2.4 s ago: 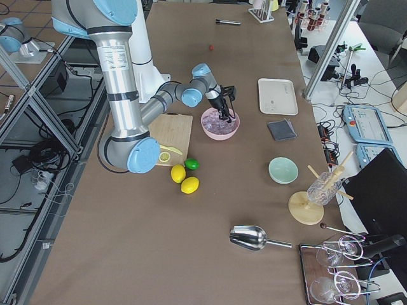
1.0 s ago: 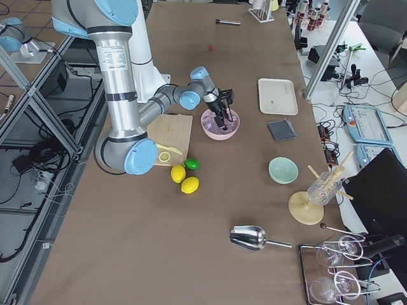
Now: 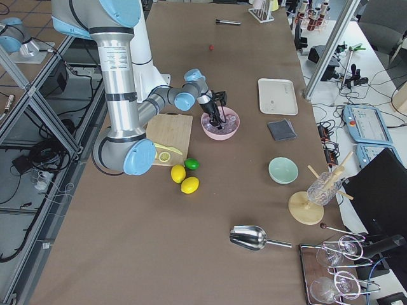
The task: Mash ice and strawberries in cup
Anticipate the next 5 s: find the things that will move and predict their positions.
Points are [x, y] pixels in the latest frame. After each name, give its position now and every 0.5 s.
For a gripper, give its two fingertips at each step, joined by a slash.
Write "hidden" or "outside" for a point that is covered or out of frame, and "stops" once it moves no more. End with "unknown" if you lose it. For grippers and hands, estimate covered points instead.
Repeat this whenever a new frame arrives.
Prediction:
clear ice cube: [220, 126] [221, 120] [226, 104] [227, 86] [220, 78] [215, 77] [211, 76] [206, 75] [204, 75] [202, 76] hidden
robot's right gripper: [221, 126]/[220, 129] [222, 120]/[222, 123] [227, 101]/[227, 105] [227, 82]/[228, 86] [216, 75]/[217, 78] [210, 75]/[211, 78] [207, 74]/[209, 77] [205, 75]/[206, 78] [202, 76]/[203, 78] stops

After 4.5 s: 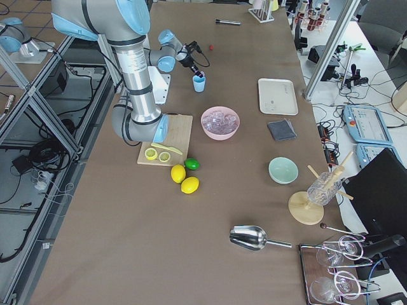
robot's left gripper: outside outside outside outside outside outside/[253, 0] [250, 16]/[245, 20] [238, 31]/[233, 34] [228, 39]/[222, 43] [221, 43]/[215, 46] [218, 45]/[211, 48]
robot's right gripper: [200, 75]/[202, 77] [200, 73]/[202, 76] [200, 68]/[206, 76] [210, 67]/[216, 76] [231, 67]/[237, 78] [250, 78]/[256, 90] [260, 97]/[263, 113] [261, 111]/[263, 127] [262, 117]/[264, 133] [263, 121]/[264, 137] [263, 126]/[264, 142]

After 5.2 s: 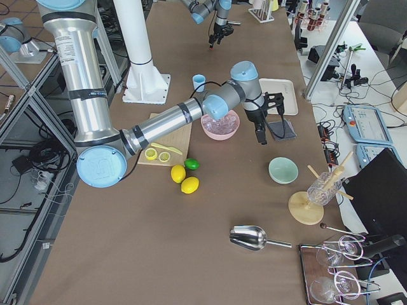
red strawberry: [211, 47] [211, 47] [211, 47] [211, 47] [211, 46] [212, 45] [216, 44] [222, 42] [228, 40] [225, 44] [220, 49]
robot's left gripper: [217, 45]/[210, 49] [214, 47]/[208, 50] [213, 47]/[207, 50] [213, 48]/[207, 50] [213, 48]/[208, 50] [212, 48]/[209, 49] [214, 42]/[212, 43] [224, 40]/[221, 41] [230, 42]/[227, 43] [231, 43]/[227, 44] [222, 50]/[219, 51]
robot's right gripper: [263, 127]/[265, 144] [264, 129]/[265, 145] [264, 132]/[265, 148] [265, 133]/[266, 149] [265, 133]/[266, 149] [265, 134]/[266, 150] [261, 135]/[262, 152] [258, 137]/[259, 154] [256, 136]/[257, 153] [253, 133]/[254, 149] [251, 135]/[252, 151]

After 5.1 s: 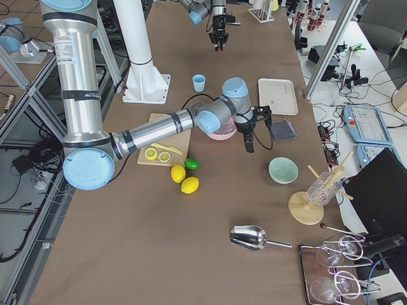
red strawberry: [219, 50] [205, 64] [201, 70] [199, 74] hidden hidden hidden hidden hidden hidden hidden
robot's left gripper: [220, 52]/[216, 52] [206, 67]/[202, 67] [200, 75]/[196, 75] [201, 76]/[197, 76] [202, 76]/[198, 76] [208, 73]/[199, 74] [229, 58]/[219, 59] [243, 22]/[238, 24] [242, 1]/[240, 2] [240, 1]/[239, 5] [242, 5]/[242, 9]
robot's right gripper: [251, 135]/[252, 152] [252, 137]/[253, 153] [252, 138]/[253, 154] [251, 138]/[252, 154] [251, 138]/[252, 154] [251, 138]/[252, 154] [251, 134]/[252, 150] [245, 125]/[248, 141] [245, 126]/[250, 141] [253, 129]/[260, 145] [255, 132]/[263, 148]

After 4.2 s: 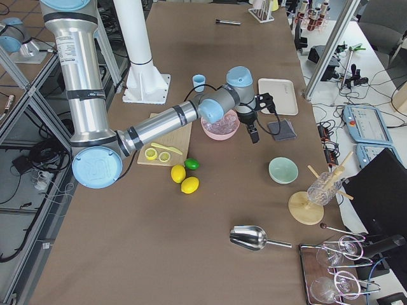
robot's left gripper: [240, 0]/[239, 2] [241, 3]/[241, 7] [243, 8]/[242, 13] [241, 13]/[239, 19] [239, 15]/[237, 21] [239, 16]/[237, 22] [238, 17]/[236, 23] [238, 18]/[236, 23] [237, 20]/[235, 25] stops
robot's right gripper: [249, 127]/[255, 142] [254, 130]/[262, 146] [255, 133]/[263, 149] [258, 136]/[266, 151] [259, 138]/[267, 154] [260, 141]/[268, 157] [261, 143]/[269, 158] stops

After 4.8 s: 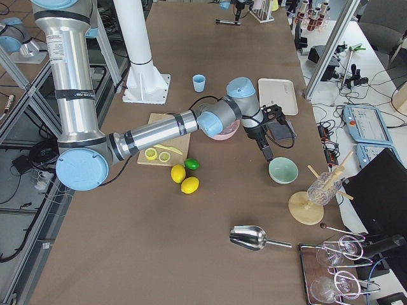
steel muddler with black tip: [228, 22] [228, 22] [228, 22] [228, 22] [236, 16] [244, 10] [253, 7] [251, 12] [238, 25] [225, 37] [217, 44]
robot's left gripper: [235, 21]/[234, 26] [235, 23]/[234, 28] [234, 24]/[233, 28] [234, 25]/[233, 28] [238, 22]/[238, 24] [252, 12]/[251, 13] [265, 1]/[264, 3] [269, 8]/[267, 9] [261, 21]/[258, 22] [238, 34]/[234, 32] [223, 38]/[219, 35]
robot's right gripper: [262, 145]/[270, 160] [262, 144]/[270, 158] [262, 144]/[270, 158] [261, 144]/[270, 158] [260, 144]/[269, 158] [260, 144]/[268, 158] [259, 146]/[267, 160] [261, 152]/[268, 168] [263, 157]/[269, 172] stops

